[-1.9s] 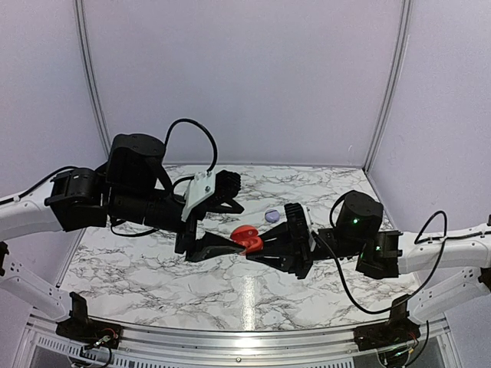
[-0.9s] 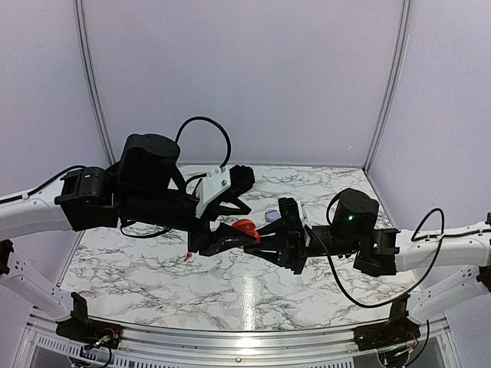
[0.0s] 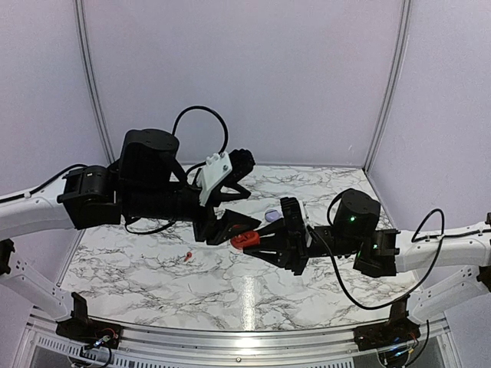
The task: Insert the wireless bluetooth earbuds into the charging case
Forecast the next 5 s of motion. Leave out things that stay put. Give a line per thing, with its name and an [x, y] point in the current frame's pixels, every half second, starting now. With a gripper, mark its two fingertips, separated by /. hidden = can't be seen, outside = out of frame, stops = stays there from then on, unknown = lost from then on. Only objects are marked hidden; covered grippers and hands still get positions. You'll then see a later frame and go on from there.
red charging case: [245, 237] [252, 235] [250, 241] [248, 246] [246, 248] [246, 246] stops
red earbud: [242, 240] [248, 238] [247, 245] [245, 248] [245, 250] [245, 247] stops
robot's left gripper: [250, 194]/[260, 222] [218, 174]/[228, 213] [236, 208]/[234, 251] [244, 213]/[243, 253] [249, 216]/[248, 253] [248, 212]/[248, 252] [240, 203]/[243, 244] [239, 202]/[243, 241] [242, 206]/[245, 244] [244, 205]/[247, 244] [238, 201]/[242, 241]
robot's right gripper: [244, 250]/[243, 241] [251, 248]/[251, 239] [252, 257]/[249, 247] [249, 260]/[246, 251] [246, 265]/[243, 256] [246, 264]/[243, 254] stops

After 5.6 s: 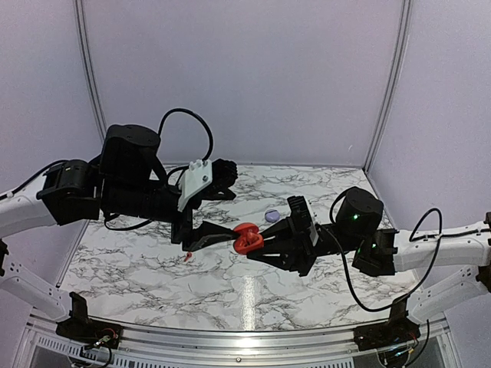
red charging case: [248, 238] [247, 238] [246, 238] [247, 239] [249, 243] [248, 246] [250, 247] [260, 243] [269, 239] stops
red earbud: [244, 242] [243, 243] [242, 243] [244, 244] [245, 248] [244, 251] [246, 252] [256, 247] [265, 243] stops
robot's left gripper: [235, 196]/[240, 234] [241, 197]/[246, 235] [244, 200]/[248, 237] [230, 189]/[237, 227] [248, 201]/[251, 237] [252, 208]/[255, 242] [251, 210]/[254, 244] [196, 165]/[207, 186] [179, 233]/[192, 239] [185, 246]/[196, 253] [185, 250]/[195, 256]
robot's right gripper: [247, 255]/[245, 246] [246, 256]/[244, 247] [246, 258]/[244, 249] [249, 255]/[247, 246] [249, 257]/[247, 248] [247, 261]/[246, 252] [247, 264]/[246, 255] [255, 261]/[254, 253] [269, 252]/[269, 244] [271, 255]/[271, 247] [271, 256]/[272, 248]

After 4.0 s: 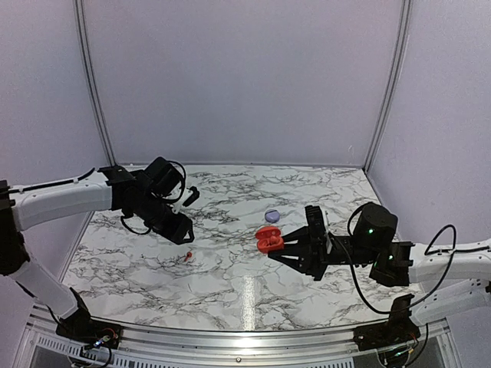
red charging case: [269, 239] [270, 241] [272, 242] [272, 242] [272, 242] [272, 236] [272, 234] [272, 234] [272, 234] [273, 235] [275, 229]
red earbud: [265, 243] [266, 245] [267, 246] [267, 246] [267, 246] [267, 240] [268, 237] [268, 237] [268, 237] [268, 238] [271, 232]
robot's left gripper: [179, 233]/[192, 239] [185, 246]/[196, 253] [185, 250]/[195, 256] [187, 254]/[195, 258] [187, 254]/[193, 257] [190, 231]/[197, 234] [182, 245]/[192, 250] [184, 252]/[192, 258] [187, 253]/[192, 257] stops
robot's right gripper: [269, 252]/[269, 244] [271, 255]/[271, 247] [271, 256]/[272, 248] [271, 256]/[272, 248] [271, 256]/[272, 248] [272, 247]/[273, 240] [271, 247]/[273, 239] [271, 247]/[273, 239] [272, 247]/[273, 239] [271, 248]/[273, 240] [273, 243]/[274, 236]

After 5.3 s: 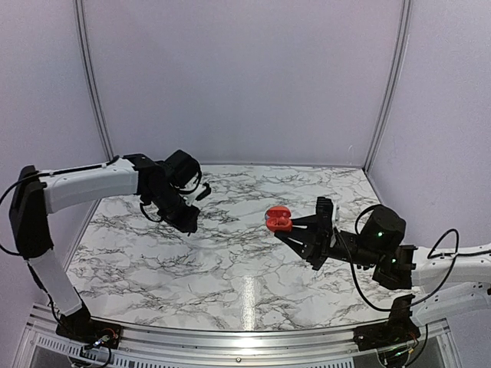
red charging case: [278, 219] [286, 214] [285, 205] [282, 200] [278, 199] [275, 198] [276, 197] [277, 197] [276, 197] [274, 203] [270, 212]
red earbud: [274, 222] [280, 217] [278, 207] [275, 202] [272, 200] [270, 200] hidden hidden hidden [268, 209] [264, 215]
red earbud: [189, 233] [209, 185] [238, 189] [258, 189] [265, 186] [269, 188] [272, 190] [273, 190] hidden [278, 212] [275, 217]
robot's left gripper: [192, 228]/[195, 230] [209, 174]/[212, 176] [246, 181]/[250, 185] [261, 189]/[265, 193] [266, 185]/[270, 189] [270, 186]/[274, 190] [272, 189]/[277, 193] [272, 187]/[278, 193] [273, 187]/[281, 195] [250, 169]/[269, 186] [227, 178]/[248, 212]
robot's right gripper: [276, 231]/[279, 223] [280, 226]/[284, 218] [277, 215]/[283, 207] [277, 210]/[283, 202] [271, 210]/[277, 202] [269, 208]/[275, 200] [269, 208]/[275, 200] [269, 207]/[275, 200] [268, 208]/[274, 201] [269, 210]/[274, 203] [263, 234]/[265, 225]

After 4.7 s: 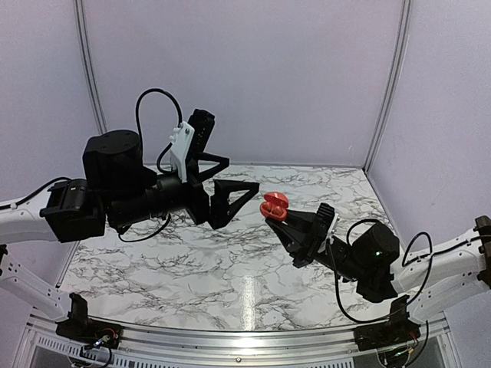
red charging case: [274, 206] [266, 218] [258, 230] [254, 234] [254, 230] [254, 231] [260, 227] [278, 213] [288, 207] [288, 210] [286, 216]
red earbud: [268, 209] [260, 221] [253, 233] hidden hidden hidden hidden hidden hidden hidden hidden
red earbud: [278, 212] [271, 222] [264, 232] hidden hidden hidden hidden hidden hidden hidden hidden
robot's left gripper: [230, 162]/[260, 187] [234, 197]/[245, 242] [252, 222]/[255, 268] [259, 236]/[259, 277] [258, 255]/[255, 295] [243, 211]/[249, 262] [256, 226]/[259, 262] [204, 187]/[227, 227] [181, 176]/[211, 200] [178, 182]/[208, 203] [171, 183]/[200, 201]
robot's right gripper: [268, 218]/[273, 210] [260, 236]/[261, 227] [251, 248]/[251, 240] [251, 247]/[251, 239] [252, 240]/[252, 233] [252, 240]/[252, 233] [251, 245]/[250, 238] [263, 222]/[264, 218] [290, 220]/[294, 220] [286, 215]/[290, 216] [284, 219]/[288, 220]

